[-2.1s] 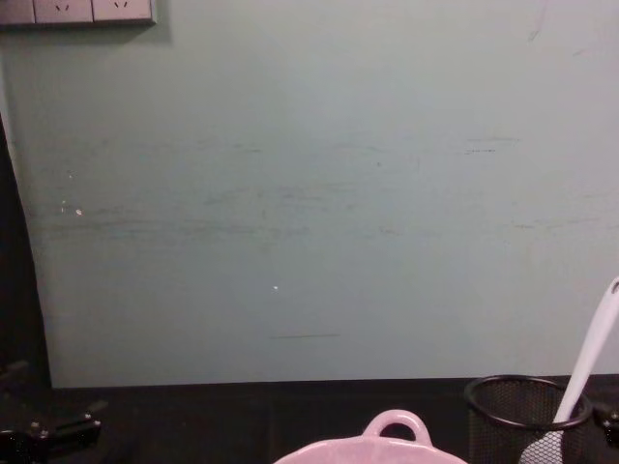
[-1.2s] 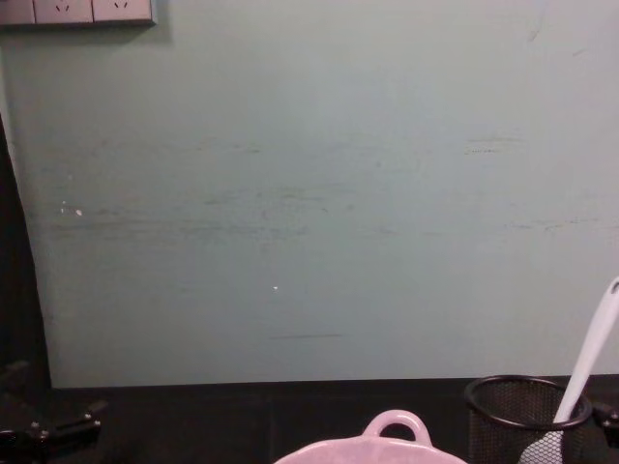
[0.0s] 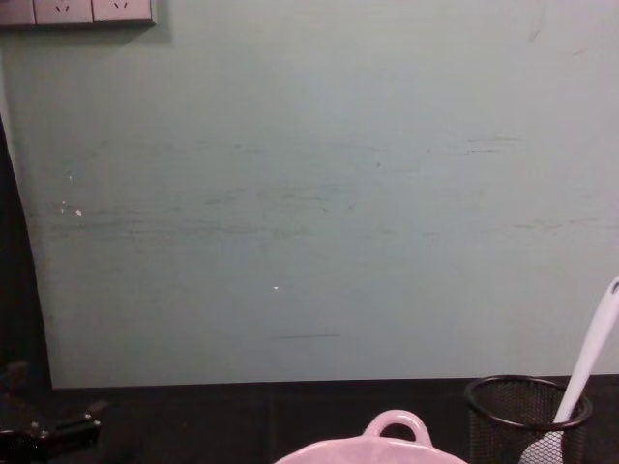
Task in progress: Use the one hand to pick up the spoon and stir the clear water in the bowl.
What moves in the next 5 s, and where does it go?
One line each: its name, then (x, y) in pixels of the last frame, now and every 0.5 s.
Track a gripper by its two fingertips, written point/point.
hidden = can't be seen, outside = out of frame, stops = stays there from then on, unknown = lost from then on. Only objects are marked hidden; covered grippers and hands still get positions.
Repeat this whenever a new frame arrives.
white silicone spatula: (568, 404) (568, 404) (568, 404) (568, 404) (568, 404) (568, 404) (568, 404) (568, 404) (566, 404) (568, 380) (563, 309)
robot's right gripper: outside outside outside (599, 306)/outside (581, 306)/outside (564, 305)/(613, 332) (563, 306)/(611, 332) (573, 311)/(600, 326) (588, 318)/(595, 322) (589, 305)/(596, 309) (579, 218)/(586, 219)

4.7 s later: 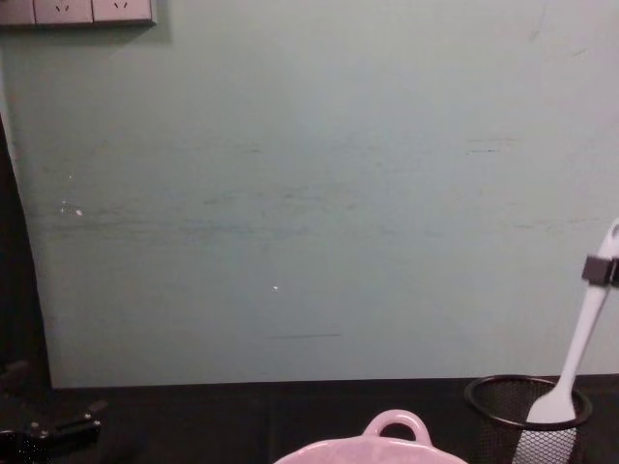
white silicone spatula: (571, 363) (559, 273) (493, 237) (417, 243) (373, 285) (358, 354) (354, 400) (357, 408) (361, 409) (363, 412) (330, 423)
robot's right gripper: (592, 271)/(599, 274) (568, 182)/(576, 183) (501, 127)/(509, 125) (400, 144)/(408, 143) (368, 183)/(375, 180) (354, 263)/(361, 258) (343, 328)/(350, 320) (344, 327)/(351, 319) (344, 326)/(351, 319) (352, 329)/(359, 321) (318, 346)/(326, 337)

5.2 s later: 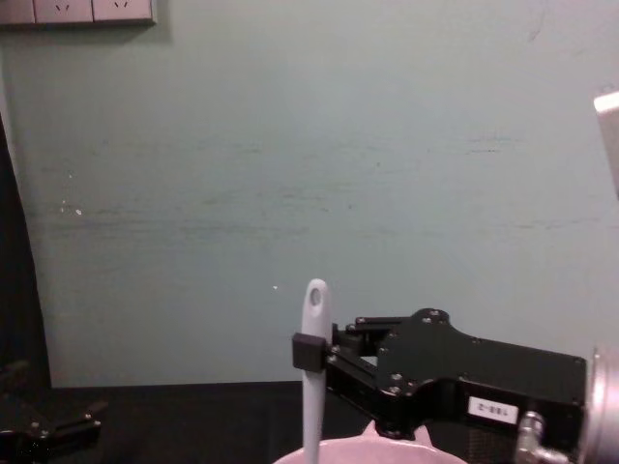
white silicone spatula: (311, 426) (317, 386) (391, 378) (406, 411) (307, 420) (336, 413) (366, 406) (369, 401) (297, 398) (357, 379) (408, 382)
robot's right gripper: (302, 347)/(309, 338) (300, 306)/(308, 299) (374, 298)/(381, 291) (396, 330)/(403, 323) (298, 335)/(306, 329) (329, 303)/(338, 298) (410, 291)/(418, 286) (359, 323)/(368, 318) (268, 310)/(278, 304) (337, 291)/(346, 286) (401, 296)/(410, 291)

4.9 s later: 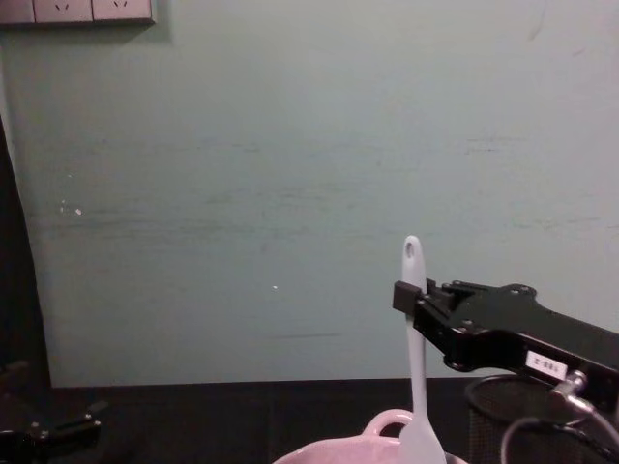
white silicone spatula: (419, 378) (363, 397) (343, 398) (370, 392) (385, 416) (321, 417) (345, 396) (407, 396) (357, 420) (345, 400) (378, 382)
robot's right gripper: (399, 291)/(408, 287) (359, 325)/(368, 320) (315, 304)/(324, 300) (383, 293)/(392, 290) (401, 315)/(410, 310) (301, 328)/(311, 324) (321, 307)/(330, 303) (402, 306)/(411, 302) (359, 336)/(369, 332) (292, 312)/(302, 308) (370, 287)/(380, 283)

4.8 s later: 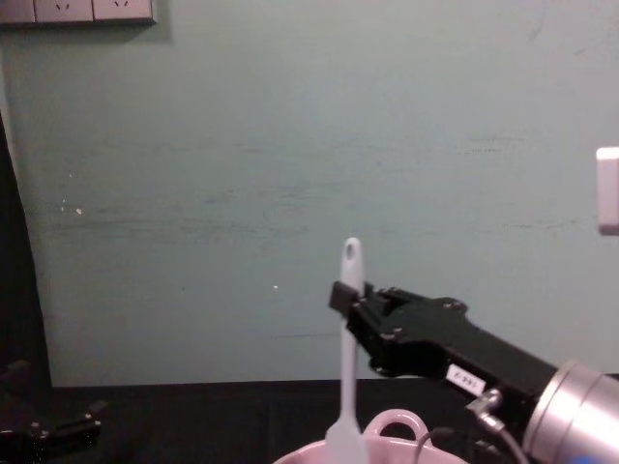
white silicone spatula: (348, 380) (422, 386) (367, 413) (326, 415) (377, 390) (410, 402) (367, 414) (326, 399) (391, 392) (406, 355) (457, 285)
robot's right gripper: (332, 293)/(342, 290) (420, 293)/(429, 289) (377, 336)/(386, 331) (287, 322)/(297, 317) (364, 296)/(373, 291) (418, 303)/(428, 299) (329, 333)/(338, 328) (310, 310)/(319, 306) (381, 301)/(391, 297) (390, 279)/(399, 275) (452, 168)/(462, 168)

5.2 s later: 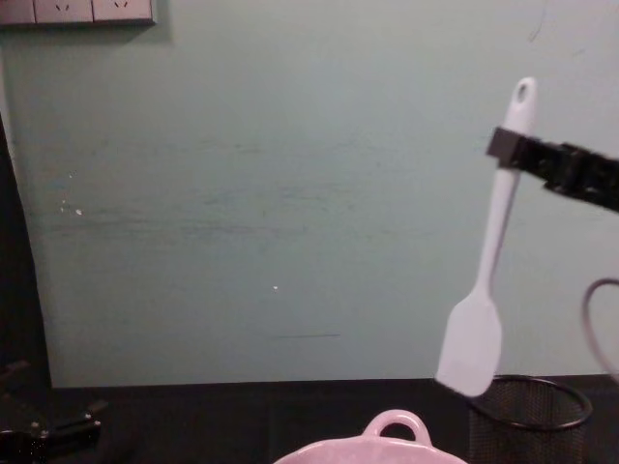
white silicone spatula: (490, 249) (569, 260) (572, 295) (561, 352) (545, 387) (545, 393) (548, 396) (552, 399) (556, 402) (561, 405) (565, 407)
robot's right gripper: (495, 143)/(505, 144) (583, 155)/(591, 157) (589, 195)/(597, 198) (577, 252)/(585, 255) (562, 292)/(569, 295) (560, 304)/(568, 307) (562, 314)/(570, 317) (554, 311)/(573, 317) (538, 304)/(585, 321) (533, 302)/(592, 323) (542, 325)/(606, 335)

